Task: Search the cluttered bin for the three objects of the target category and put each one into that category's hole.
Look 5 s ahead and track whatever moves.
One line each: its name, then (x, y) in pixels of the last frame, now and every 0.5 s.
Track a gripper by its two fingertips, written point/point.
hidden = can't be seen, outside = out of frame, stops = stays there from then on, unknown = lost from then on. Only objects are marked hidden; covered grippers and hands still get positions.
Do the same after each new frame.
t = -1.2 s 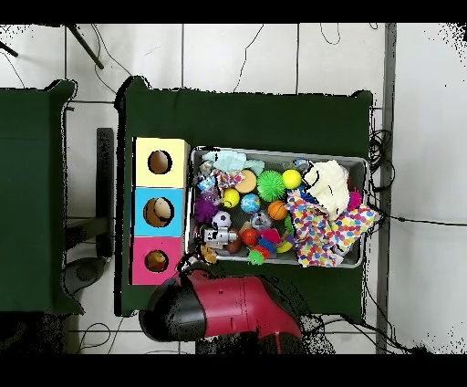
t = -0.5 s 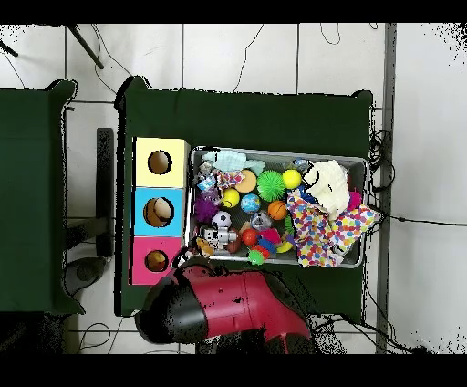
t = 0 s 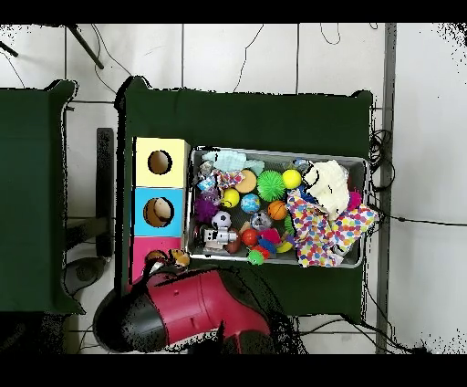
small orange toy animal: (179, 258) (163, 256) (152, 253) hidden hidden hidden hidden hidden (160, 241) stops
robot gripper: (169, 261)/(178, 253) (155, 260)/(164, 252) (146, 258)/(156, 249) (150, 259)/(159, 251) (152, 262)/(162, 254) (153, 263)/(162, 255) (153, 261)/(162, 253) (152, 256)/(162, 248) (152, 248)/(162, 240) stops

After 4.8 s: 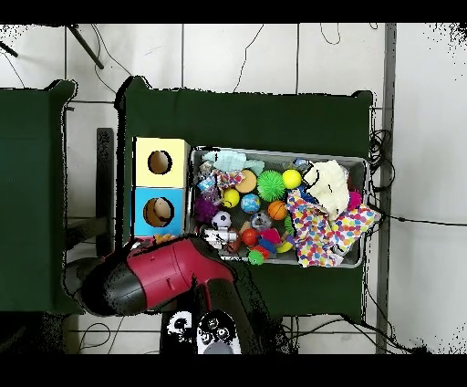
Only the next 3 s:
robot gripper: (154, 248)/(163, 240) (147, 246)/(156, 238) (142, 244)/(151, 236) (141, 244)/(151, 236) (140, 245)/(155, 233) (148, 236)/(163, 225) (156, 235)/(171, 223)

